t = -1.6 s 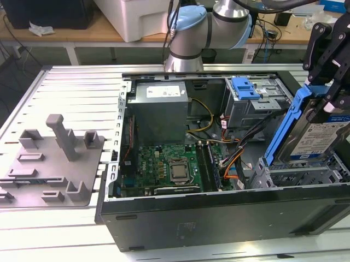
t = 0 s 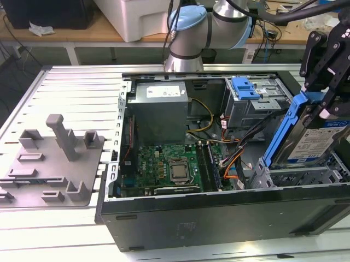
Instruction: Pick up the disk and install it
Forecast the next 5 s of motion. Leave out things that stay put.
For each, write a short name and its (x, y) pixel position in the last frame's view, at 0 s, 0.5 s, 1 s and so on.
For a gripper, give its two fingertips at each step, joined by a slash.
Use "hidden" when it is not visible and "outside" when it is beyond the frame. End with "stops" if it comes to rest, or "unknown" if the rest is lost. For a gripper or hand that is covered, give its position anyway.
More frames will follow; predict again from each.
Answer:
hard disk in blue caddy: (312, 133) (312, 133) (311, 134) (311, 134) (310, 135) (309, 136) (309, 137) (308, 138) (307, 139) stops
gripper: (301, 112)/(311, 125) (301, 114)/(310, 127) (300, 115)/(309, 128) (300, 116)/(309, 129) (299, 116)/(308, 129) (299, 117)/(308, 130) (298, 118)/(307, 131) (297, 120)/(306, 133) (297, 121)/(306, 134) stops

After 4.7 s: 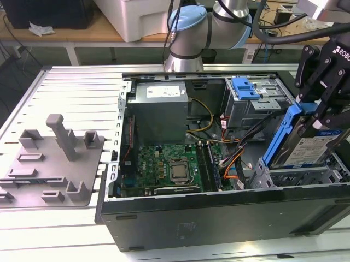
hard disk in blue caddy: (306, 141) (306, 142) (305, 143) (304, 144) (303, 145) (303, 146) (302, 147) (302, 148) (300, 150) (297, 155) (293, 164)
gripper: (296, 122)/(305, 135) (296, 123)/(304, 136) (295, 124)/(304, 137) (294, 125)/(303, 138) (294, 127)/(302, 140) (293, 128)/(301, 141) (292, 129)/(301, 142) (292, 129)/(300, 142) (292, 129)/(300, 142) (291, 127)/(302, 144) (290, 126)/(303, 145)

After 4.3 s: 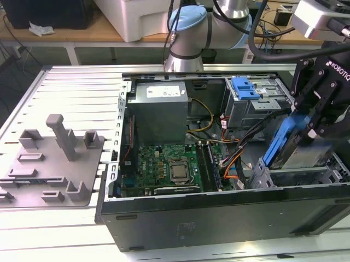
hard disk in blue caddy: (299, 152) (294, 160) (290, 169) (285, 177) (283, 181) stops
gripper: (292, 129)/(300, 142) (290, 126)/(303, 145) (290, 126)/(303, 145) (290, 126)/(303, 145) (290, 126)/(303, 145) (290, 124)/(302, 143) (288, 117)/(300, 135) (292, 115)/(304, 132) (294, 117)/(303, 130) (295, 117)/(303, 130) (296, 118)/(303, 131)

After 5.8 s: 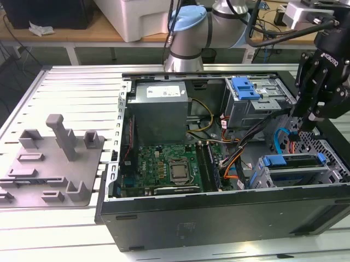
gripper: (297, 117)/(305, 128) (294, 112)/(301, 122) (294, 108)/(301, 117) (297, 106)/(305, 113) (301, 106)/(310, 112) (305, 107)/(314, 112) (303, 111)/(311, 117) (304, 114)/(313, 119) (301, 118)/(311, 123) stops

